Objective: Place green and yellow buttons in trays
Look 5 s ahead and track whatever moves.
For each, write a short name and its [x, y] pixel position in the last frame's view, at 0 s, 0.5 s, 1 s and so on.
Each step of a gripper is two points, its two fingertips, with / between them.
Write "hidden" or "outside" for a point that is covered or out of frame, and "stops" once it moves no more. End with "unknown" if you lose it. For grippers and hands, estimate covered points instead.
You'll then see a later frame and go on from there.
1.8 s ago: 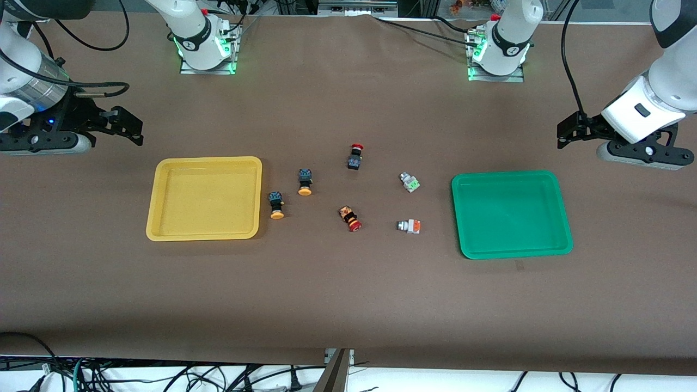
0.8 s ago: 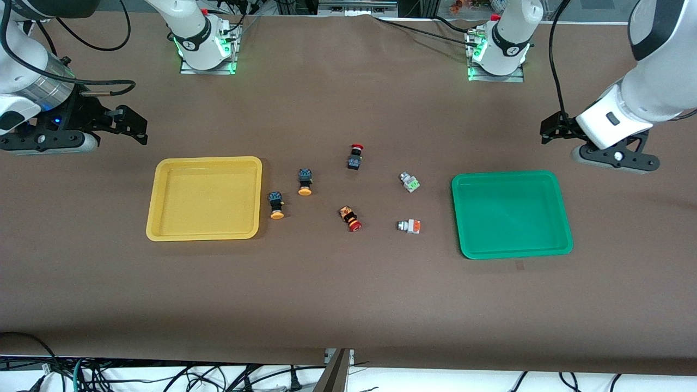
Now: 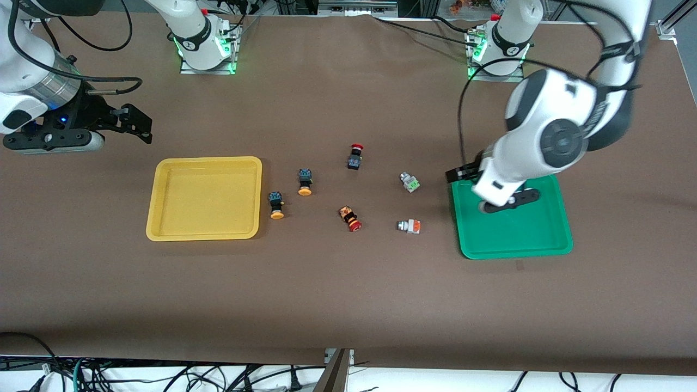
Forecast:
yellow-capped black button: [277, 205] [277, 205] [277, 205] [277, 205] [277, 205] [277, 205] hidden hidden [191, 200] stops
white and green button: [409, 182] hidden hidden hidden hidden hidden hidden [493, 213] stops
robot's left gripper: [452, 177]/[485, 168] [398, 185]/[424, 173] [393, 181]/[417, 172] [405, 183]/[416, 178] [467, 200]/[480, 196] [487, 208]/[501, 208] [445, 215]/[476, 207] [415, 230]/[434, 206] [407, 243]/[417, 219] [405, 236]/[411, 223] [428, 223]/[437, 214]
robot's right gripper: [108, 144]/[151, 142] [116, 157]/[157, 155] [164, 175]/[201, 170] [237, 191]/[268, 184] [269, 204]/[297, 198] [266, 209]/[293, 202] [270, 208]/[283, 204] [246, 207]/[260, 204] [189, 206]/[202, 203] [187, 202]/[209, 197] [244, 187]/[268, 185]

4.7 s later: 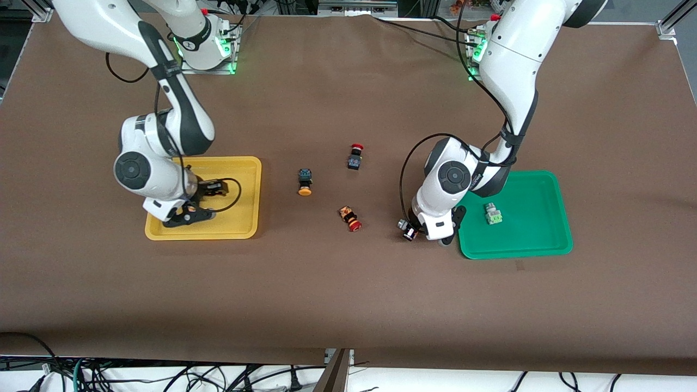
yellow-capped black button: [305, 182] [305, 182] [305, 182] [304, 181] [251, 191] [223, 198] stops
white and orange button: [409, 226] hidden [527, 210] [518, 213] stops
robot's left gripper: [405, 234]/[411, 224] [453, 221]/[465, 215] [517, 214]/[531, 215] [514, 210]/[535, 214] [533, 208]/[569, 214] [580, 160]/[626, 166] [562, 144]/[607, 152] stops
robot's right gripper: [200, 199]/[224, 194] [266, 181]/[291, 181] [295, 177]/[318, 178] [302, 179]/[314, 179] [258, 185]/[271, 184] [218, 195]/[231, 194] [210, 197]/[236, 194] [190, 184]/[223, 179] [147, 153]/[184, 148] [118, 139]/[157, 135] [111, 134]/[151, 130]

